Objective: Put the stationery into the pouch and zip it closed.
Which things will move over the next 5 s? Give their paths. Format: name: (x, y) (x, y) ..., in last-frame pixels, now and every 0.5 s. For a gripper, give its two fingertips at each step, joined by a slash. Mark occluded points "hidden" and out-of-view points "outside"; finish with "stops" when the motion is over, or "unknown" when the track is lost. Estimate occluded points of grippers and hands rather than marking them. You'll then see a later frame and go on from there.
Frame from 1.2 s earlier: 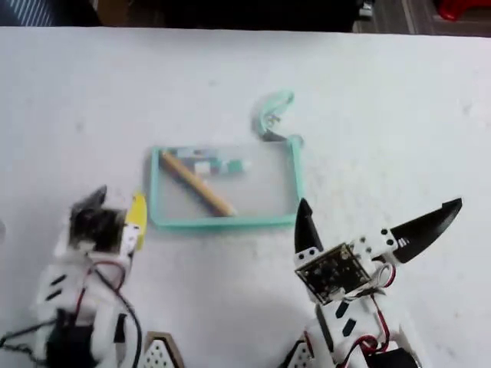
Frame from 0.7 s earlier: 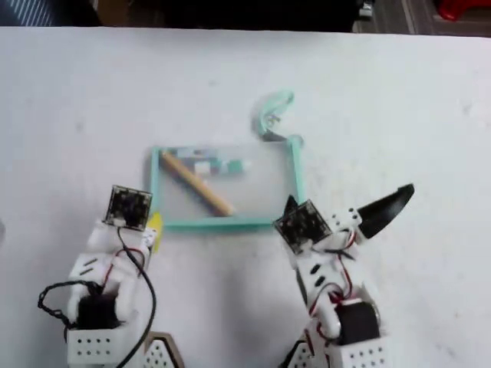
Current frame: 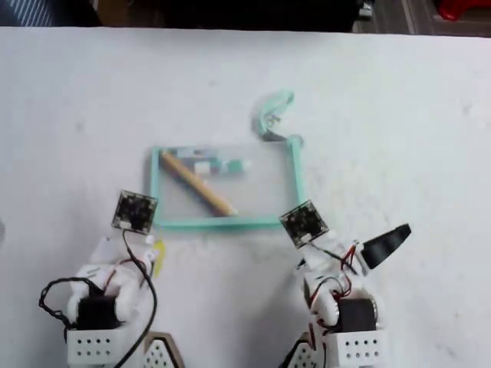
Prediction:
left gripper: (130, 239)/(160, 240) (134, 247)/(163, 249) (134, 247)/(154, 249) (134, 247)/(147, 249) (134, 247)/(140, 248) stops
right gripper: (297, 268)/(409, 225) (297, 269)/(409, 226) (298, 271)/(412, 228) (305, 269)/(364, 246) (311, 267)/(317, 263) (308, 268)/(314, 263) (303, 261)/(308, 258) stops

